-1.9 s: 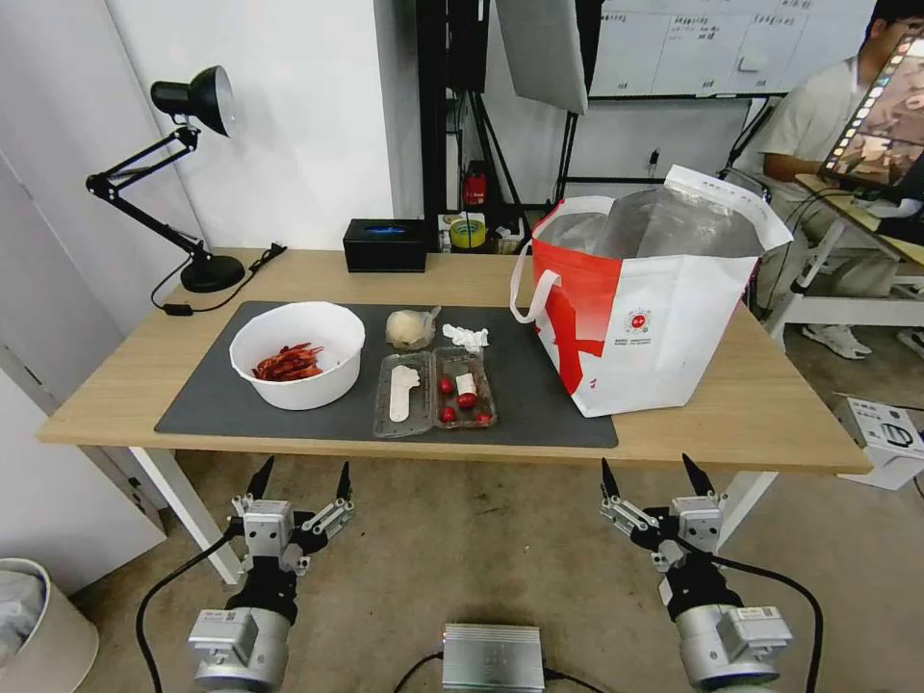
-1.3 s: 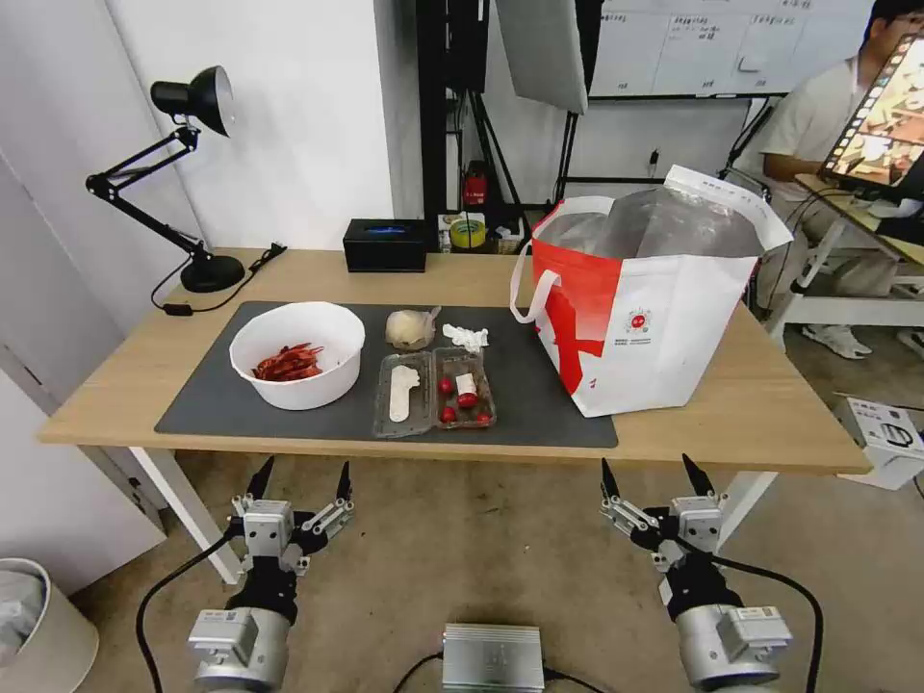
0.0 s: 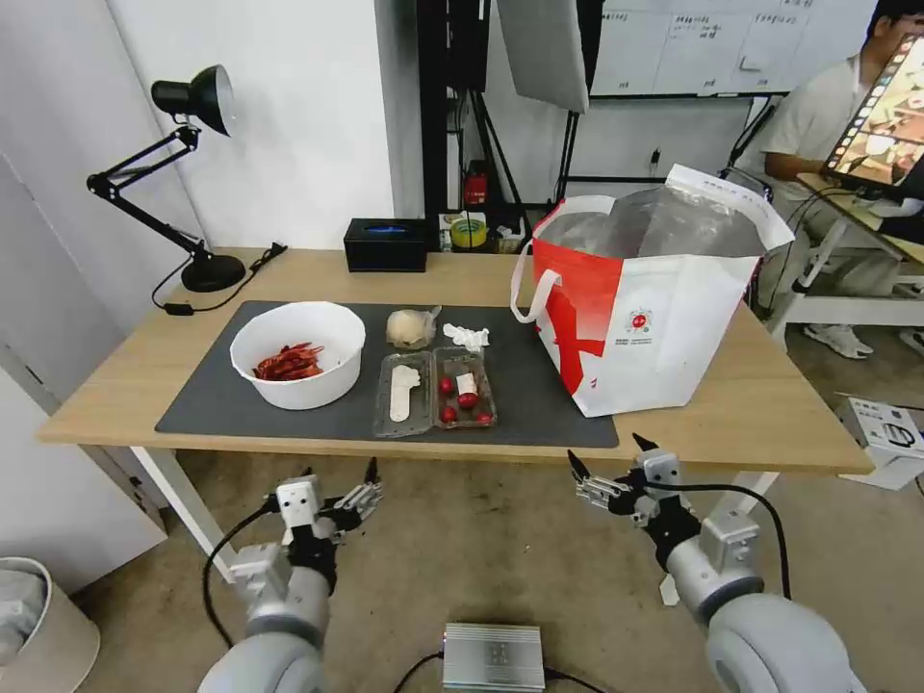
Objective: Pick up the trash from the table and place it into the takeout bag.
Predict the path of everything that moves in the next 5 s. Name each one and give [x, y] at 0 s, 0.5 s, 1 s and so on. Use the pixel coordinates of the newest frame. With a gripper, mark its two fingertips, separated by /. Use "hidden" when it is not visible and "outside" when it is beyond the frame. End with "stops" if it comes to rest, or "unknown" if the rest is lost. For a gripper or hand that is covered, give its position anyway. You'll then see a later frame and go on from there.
robot's left gripper: [310, 472]/[377, 459] [314, 458]/[380, 443] [322, 460]/[387, 444] [360, 467]/[410, 438] [405, 463]/[436, 418] [417, 445]/[442, 397] [419, 442]/[444, 395] [415, 437]/[441, 391] [409, 433]/[435, 386] [403, 419]/[426, 371] [406, 418]/[430, 370]

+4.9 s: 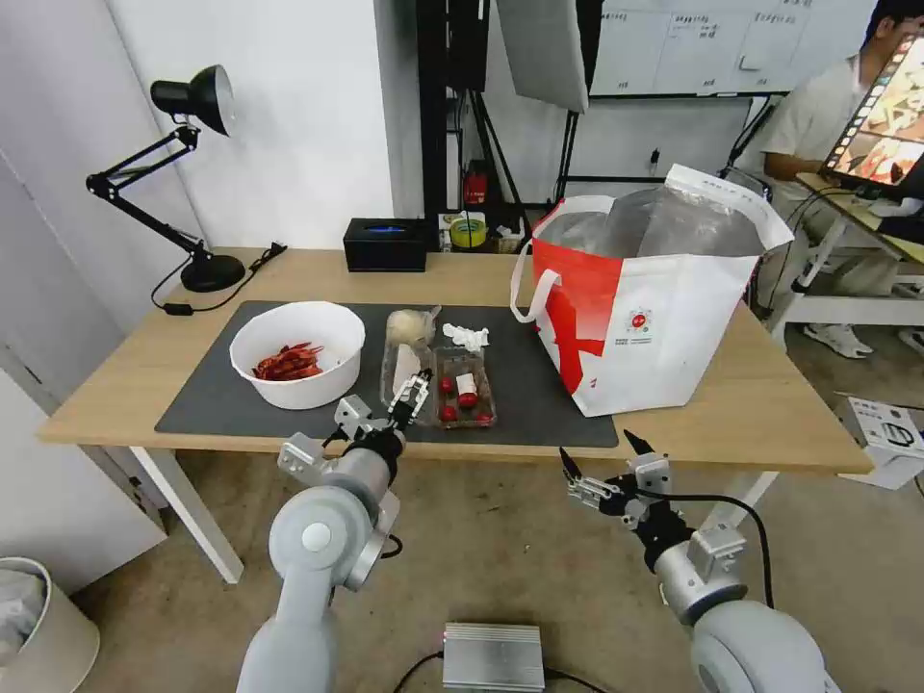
clear plastic clamshell box with tomatoes: [436, 383] [441, 380] [450, 378] [459, 377] [463, 386] stops
robot's left gripper: [406, 417]/[430, 369] [406, 412]/[429, 364] [419, 409]/[443, 363] [431, 410]/[456, 364] [430, 405]/[457, 360] [411, 362]/[452, 348] [453, 345]/[468, 350] [468, 373]/[468, 374] [458, 385]/[458, 385] [459, 392]/[459, 392] [459, 394]/[459, 394]
robot's right gripper: [627, 435]/[562, 452] [627, 434]/[563, 451] [629, 430]/[564, 446] [629, 432]/[563, 449] [639, 434]/[571, 451] [644, 431]/[575, 448] [639, 435]/[576, 439] [623, 433]/[570, 422] [582, 388]/[549, 363] [560, 382]/[533, 352] [541, 374]/[515, 342]

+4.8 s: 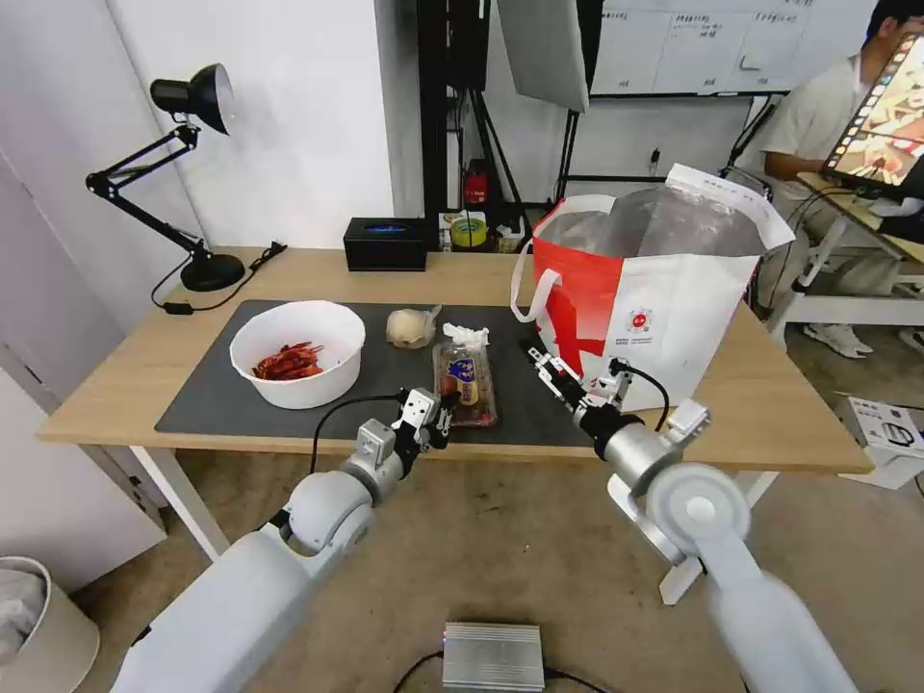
clear plastic clamshell box with tomatoes: [463, 386] [463, 386] [463, 386] [463, 386] [462, 385] [459, 384] [456, 384] [451, 385] [452, 386] [453, 384] [472, 340]
robot's left gripper: [459, 393]/[459, 394] [461, 397]/[461, 397] [462, 397]/[462, 398] [463, 398]/[463, 398] [466, 398]/[466, 398] [468, 398]/[468, 398] [468, 397]/[468, 397] [467, 397]/[467, 397] [465, 391]/[466, 391] [421, 376]/[422, 376] [391, 396]/[395, 397]
robot's right gripper: [549, 377]/[523, 346] [526, 374]/[496, 343] [501, 379]/[468, 351] [491, 375]/[456, 348] [488, 377]/[450, 352] [474, 375]/[435, 351] [470, 378]/[439, 359] [464, 374]/[455, 369] [462, 371]/[462, 371] [464, 367]/[464, 367] [466, 340]/[466, 339]

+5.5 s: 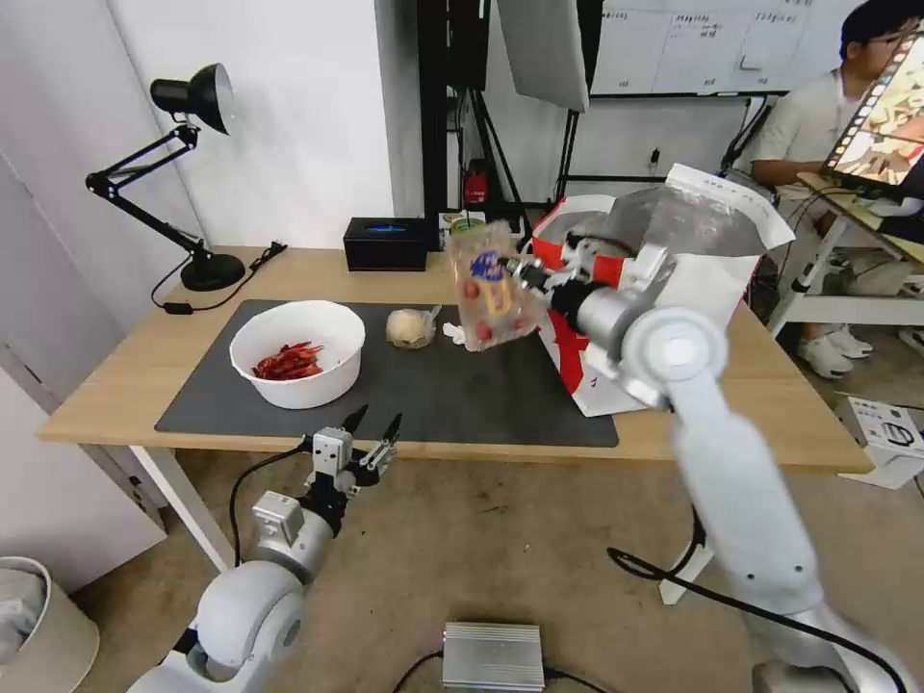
clear plastic clamshell box with tomatoes: [495, 286] [575, 191] [674, 172] [680, 195] hidden hidden hidden hidden hidden hidden hidden
robot's left gripper: [363, 408]/[401, 417] [343, 409]/[405, 423] [353, 413]/[415, 427] [355, 411]/[416, 425] [357, 411]/[419, 426] [354, 408]/[416, 422] [355, 407]/[417, 421] [345, 404]/[408, 418] [331, 414]/[394, 426] [314, 428]/[375, 441] [304, 432]/[364, 446]
robot's right gripper: [502, 261]/[502, 261] [595, 158]/[595, 158] [690, 144]/[689, 143] [698, 164]/[697, 164] [687, 190]/[686, 190] [691, 202]/[682, 200] [700, 206]/[661, 191] [630, 261]/[574, 264] [605, 366]/[545, 384] [609, 403]/[550, 420] [604, 425]/[547, 442]

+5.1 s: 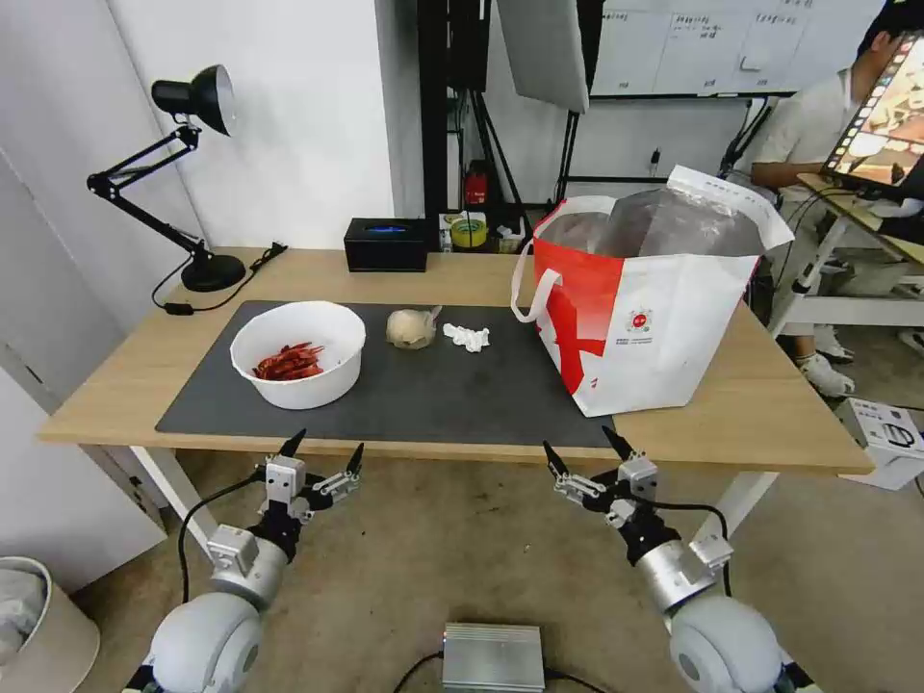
robot's right gripper: [603, 430]/[546, 446] [592, 441]/[536, 456] [551, 409]/[496, 423] [514, 363]/[460, 376] [499, 328]/[448, 339] [492, 330]/[444, 337] [489, 322]/[442, 328] [487, 329]/[441, 334] [489, 334]/[444, 339] [482, 336]/[460, 338] [467, 335]/[467, 335]

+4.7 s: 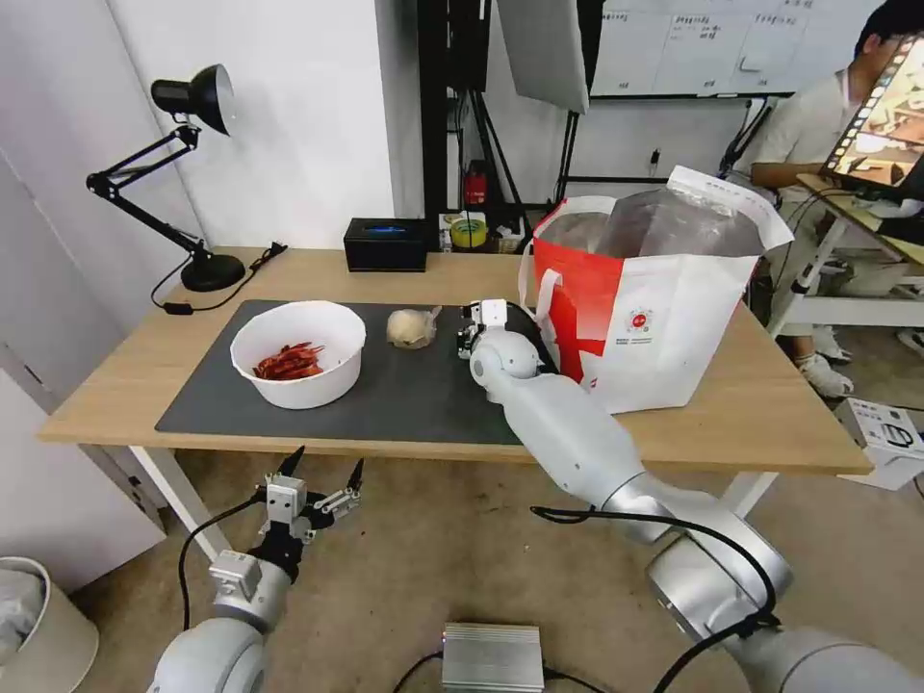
crumpled white tissue: hidden hidden [465, 295] [592, 176] [671, 214] hidden hidden hidden hidden hidden hidden
robot's right gripper: [479, 337]/[466, 338] [459, 328]/[459, 328] [454, 285]/[454, 285] [569, 154]/[569, 154] [666, 192]/[666, 192] [677, 210]/[676, 210] [683, 218]/[663, 216] [679, 208]/[624, 204] [600, 241]/[543, 256] [597, 350]/[537, 370] [602, 430]/[542, 446]

